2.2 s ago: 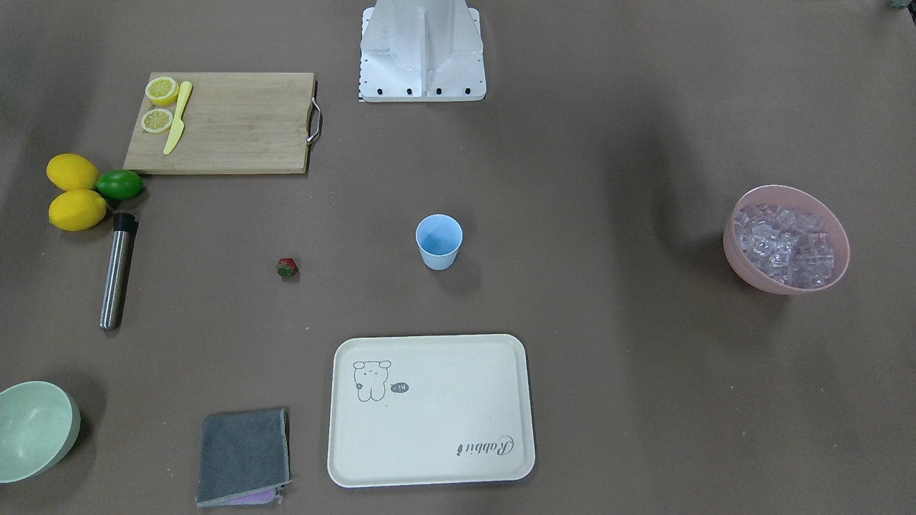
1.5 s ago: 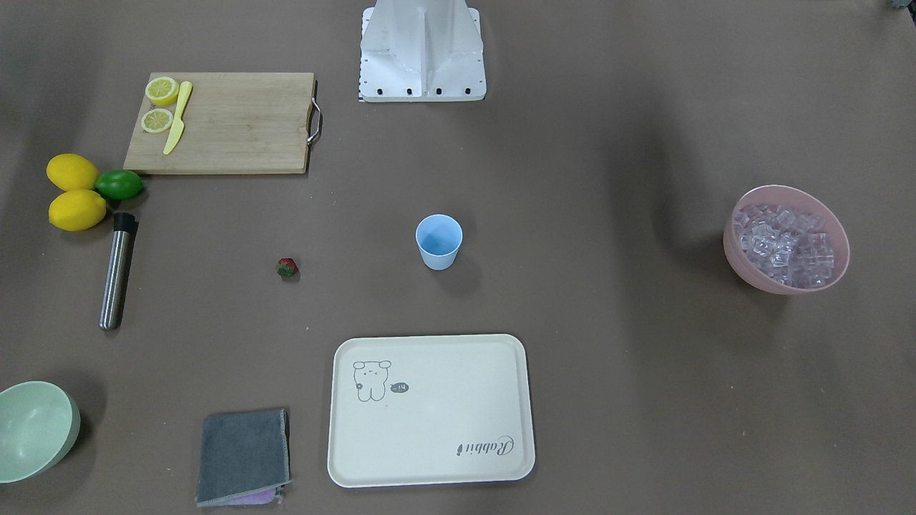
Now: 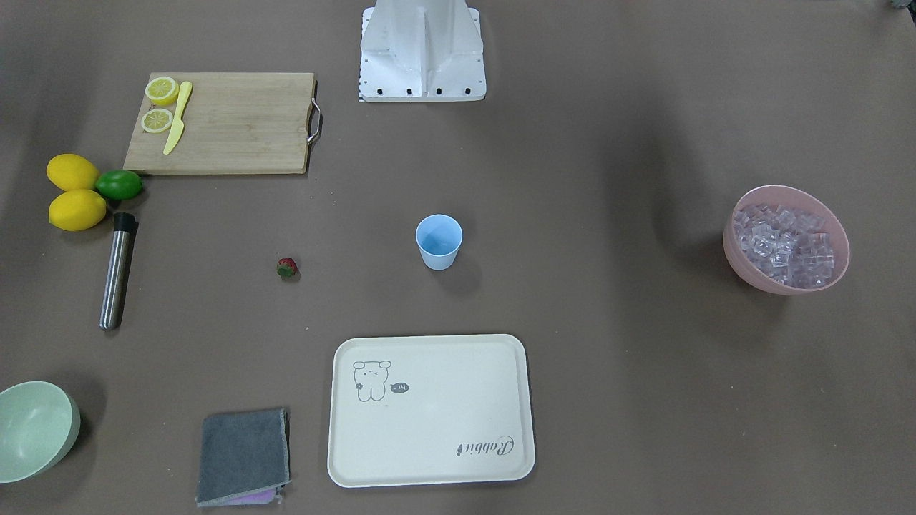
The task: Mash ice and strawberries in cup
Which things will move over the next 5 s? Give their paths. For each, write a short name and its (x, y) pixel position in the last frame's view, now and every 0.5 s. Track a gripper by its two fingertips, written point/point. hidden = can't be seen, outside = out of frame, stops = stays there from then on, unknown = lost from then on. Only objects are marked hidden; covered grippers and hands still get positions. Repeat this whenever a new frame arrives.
robot's left gripper: outside outside outside outside outside outside/(875, 195) (851, 230)/(794, 221) (825, 239)/(771, 228) (817, 239)/(767, 228) stops

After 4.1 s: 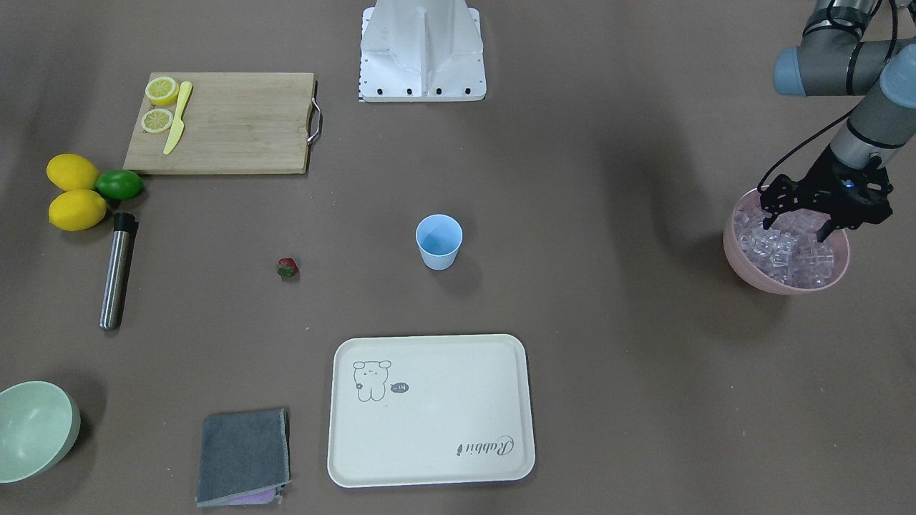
clear ice cube: (801, 227) (801, 227) (801, 227) (801, 227) (801, 227) (801, 227) (801, 227) (801, 229) (799, 231) (770, 233) (716, 236)
robot's left gripper: (817, 239)/(767, 228) (815, 239)/(769, 226) (816, 240)/(769, 223) (817, 241)/(773, 225) (820, 236)/(782, 223) (819, 234)/(789, 224) (826, 234)/(785, 221) (817, 234)/(789, 225) (807, 235)/(791, 230) (799, 232)/(783, 227) (761, 239)/(744, 233)

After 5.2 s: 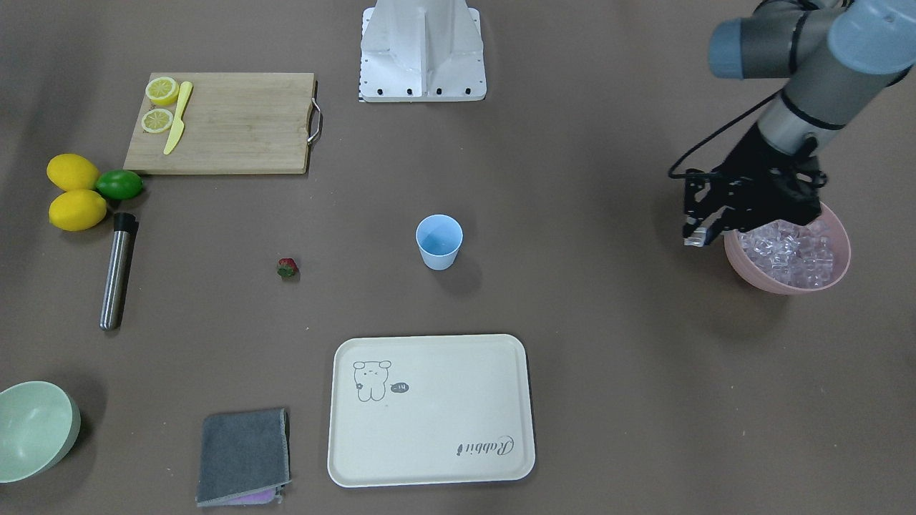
clear ice cube: (696, 237) (603, 232) (511, 226) (443, 225) (440, 238) (438, 246) stops
robot's left gripper: (710, 242)/(693, 237) (546, 223)/(529, 218) (459, 217)/(443, 213) (449, 230)/(432, 225) (481, 241)/(431, 224) (598, 245)/(545, 223) (725, 230)/(673, 200) (820, 232)/(772, 199) (842, 237)/(800, 205) (836, 240)/(800, 211) (833, 241)/(801, 214)

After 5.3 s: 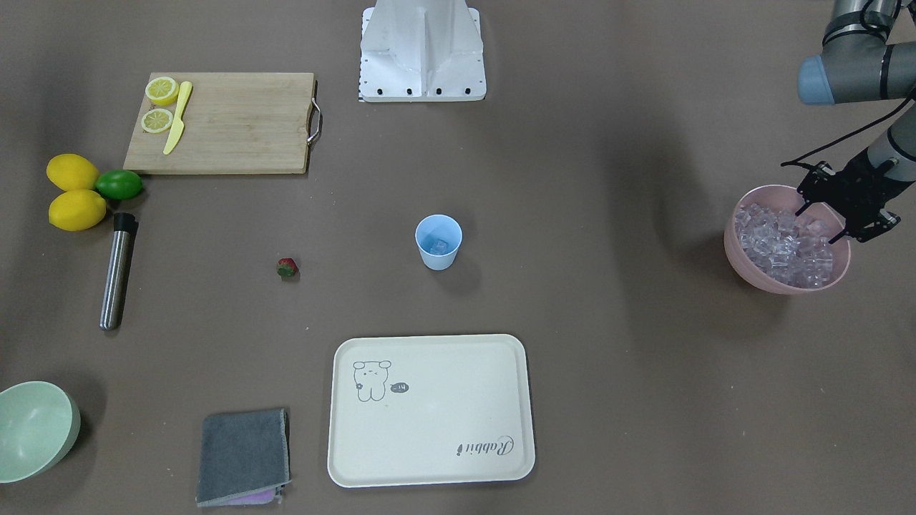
clear ice cube: (819, 239) (820, 236) (822, 233) (819, 227) (804, 217) (682, 207) (549, 197) (468, 203) (452, 227) (441, 245) (441, 245)
robot's left gripper: (830, 240)/(800, 215) (829, 239)/(802, 217) (827, 240)/(807, 223) (832, 237)/(820, 227) (813, 225)/(800, 214) (720, 218)/(706, 208) (553, 205)/(539, 197) (459, 206)/(445, 199) (448, 227)/(434, 221) (464, 235)/(420, 215) (571, 243)/(520, 221)

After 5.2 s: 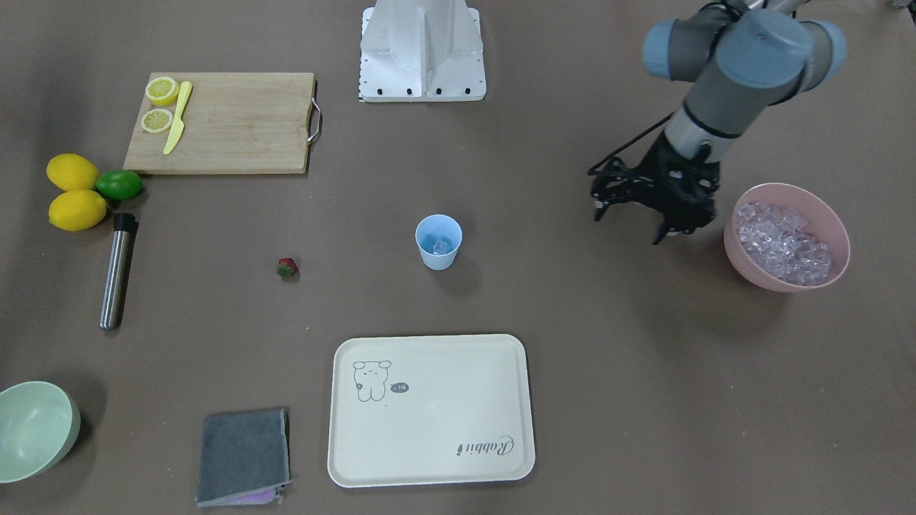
clear ice cube: (793, 222) (793, 222) (793, 222) (793, 222) (793, 222) (779, 221) (739, 218) (699, 215) (612, 216) (519, 219) (442, 222)
robot's left gripper: (640, 243)/(587, 222) (813, 231)/(756, 214) (858, 229)/(803, 218) (835, 233)/(786, 221) (818, 232)/(775, 221) (803, 231)/(783, 226) (793, 221)/(780, 217) (717, 221)/(704, 216) (567, 214)/(555, 208) (479, 215)/(466, 211) (446, 229)/(434, 224)
robot's right gripper: outside outside outside outside outside outside outside outside outside (29, 168)/outside (132, 177)/(77, 199)

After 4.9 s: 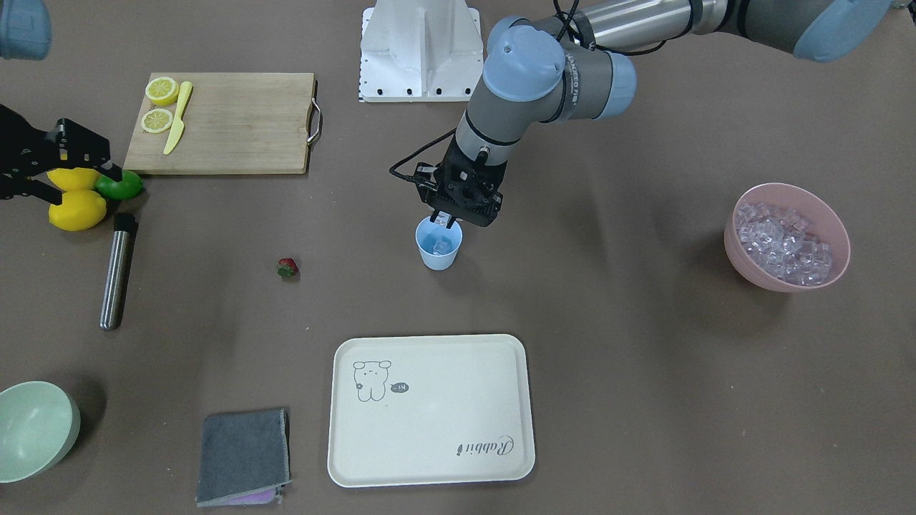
clear ice cube: (442, 220) (443, 228) (444, 236) stops
red strawberry: (286, 267) (286, 267) (286, 267) (286, 267) (286, 267) (297, 266) (315, 264) (332, 262) (362, 257) (394, 251) (426, 245)
robot's left gripper: (447, 226)/(435, 221) (453, 241)/(427, 231) (520, 257)/(469, 237) (634, 263)/(580, 245) (775, 250)/(717, 237) (820, 247)/(762, 235) (879, 236)/(819, 224) outside/(869, 218) outside/(886, 215) stops
robot's right gripper: (118, 177)/(64, 198) (197, 188)/(142, 207) (258, 220)/(206, 235) (290, 246)/(241, 258) (303, 260)/(258, 270) (304, 266)/(271, 272) (310, 266)/(292, 269) (366, 259)/(348, 262) (426, 235)/(407, 238) (445, 228)/(426, 230) (453, 226)/(424, 229)

